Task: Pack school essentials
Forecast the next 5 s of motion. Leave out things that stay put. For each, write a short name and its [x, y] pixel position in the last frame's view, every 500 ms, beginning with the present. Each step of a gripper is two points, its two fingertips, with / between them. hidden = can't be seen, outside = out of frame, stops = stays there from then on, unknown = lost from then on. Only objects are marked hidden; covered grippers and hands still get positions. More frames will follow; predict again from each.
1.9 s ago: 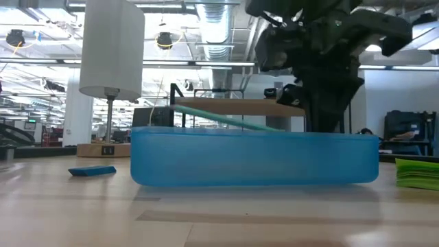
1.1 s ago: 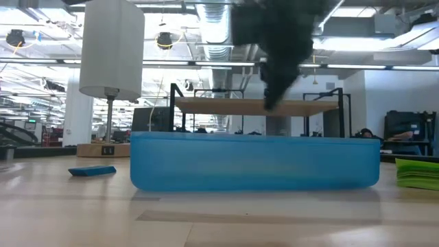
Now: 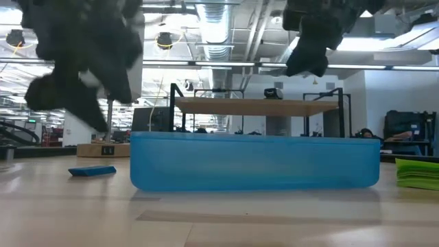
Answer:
blue eraser: [92, 171] [92, 171] [92, 171] [92, 171] [92, 171] [87, 171] [83, 171] [79, 170] [75, 170] stops
robot's left gripper: [107, 132]/[127, 109] [89, 161]/[115, 147] [85, 158]/[111, 150] [77, 180]/[106, 175] [72, 180]/[95, 179] [75, 180]/[79, 180] [79, 152]/[80, 152] [95, 135]/[98, 134] [93, 149]/[108, 148] [81, 169]/[96, 169] [81, 174]/[97, 174]

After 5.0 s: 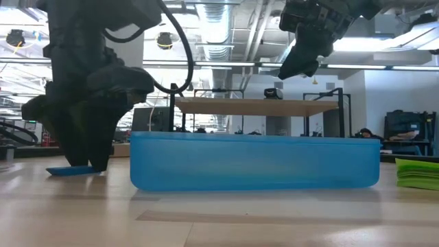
blue eraser: [74, 170] [74, 170] [72, 170] [81, 158] [89, 146] [137, 99] [191, 69] [187, 94] hidden hidden hidden
robot's left gripper: [81, 174]/[97, 174] [78, 175]/[93, 175] [83, 175]/[86, 175] [84, 172]/[87, 172] [100, 146]/[102, 146] [156, 89]/[158, 87] [199, 65]/[201, 61] [197, 96]/[201, 89] [192, 97]/[204, 79] [134, 58]/[142, 42] [105, 52]/[113, 33]
robot's right gripper: [281, 71]/[280, 78] [281, 72]/[280, 79] [281, 72]/[280, 79] [280, 71]/[279, 78] [278, 72]/[277, 78] [276, 74]/[276, 81] [276, 75]/[276, 81] [276, 75]/[276, 81] [276, 75]/[276, 81] [274, 73]/[274, 79] [272, 70]/[272, 77]

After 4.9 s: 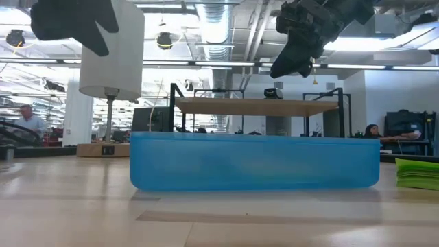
robot's left gripper: [107, 54]/[115, 36] [100, 50]/[107, 29] [104, 40]/[110, 17] [13, 44]/[12, 14] outside outside outside outside outside outside outside
robot's right gripper: [272, 70]/[272, 77] [271, 69]/[271, 75] [271, 66]/[271, 73] [268, 60]/[268, 68] [268, 59]/[268, 67] [267, 59]/[268, 68] [266, 58]/[268, 67] [266, 55]/[267, 64] stops

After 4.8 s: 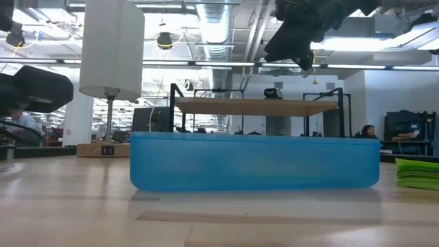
red and black scissors: hidden hidden [12, 178] [18, 169] [25, 157] [45, 134] [98, 93] [161, 54] [218, 49] [240, 84] [243, 100]
robot's left gripper: outside outside outside [4, 188]/outside [22, 163]/outside [58, 132]/[40, 128] [120, 102]/[115, 94] [174, 57]/[176, 45] [241, 56]/[249, 42] [254, 85]/[264, 72] [258, 91]/[274, 70]
robot's right gripper: [265, 51]/[266, 60] [268, 54]/[269, 64] [265, 56]/[266, 65] [261, 59]/[262, 66] [260, 58]/[262, 66] [260, 58]/[261, 66] [259, 63]/[261, 69] [259, 66]/[261, 72] [273, 53]/[275, 59] [282, 44]/[284, 51] [282, 43]/[284, 50]

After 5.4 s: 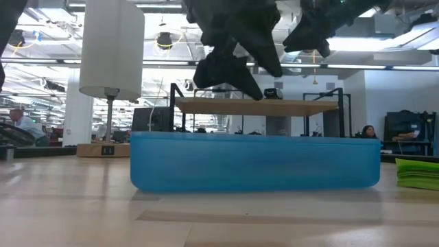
robot's left gripper: [260, 96]/[276, 77] [260, 28]/[271, 7] [255, 3]/outside outside [212, 8]/outside outside outside outside outside outside outside
robot's right gripper: [283, 45]/[285, 51] [283, 45]/[285, 52] [283, 46]/[285, 53] [277, 50]/[279, 58] [274, 50]/[277, 58] [274, 49]/[276, 57] [274, 49]/[276, 56] [274, 48]/[276, 56] [280, 47]/[282, 56] [371, 59]/[372, 71] outside/[438, 69]

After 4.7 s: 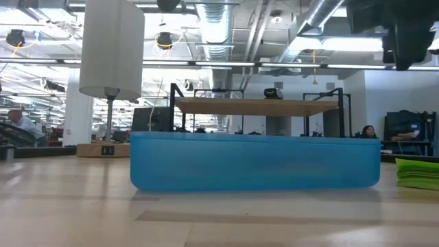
green sticky note pad: [420, 175] [420, 175] [420, 175] [420, 175] [420, 175] [423, 177] [425, 175] [425, 172] [417, 172] [418, 154] [409, 113]
robot's right gripper: [404, 55]/[403, 68] outside outside [427, 82]/[417, 108] outside/[433, 152] outside outside outside [437, 163]/[431, 162] [438, 134]/[437, 134] [426, 87]/[426, 87]

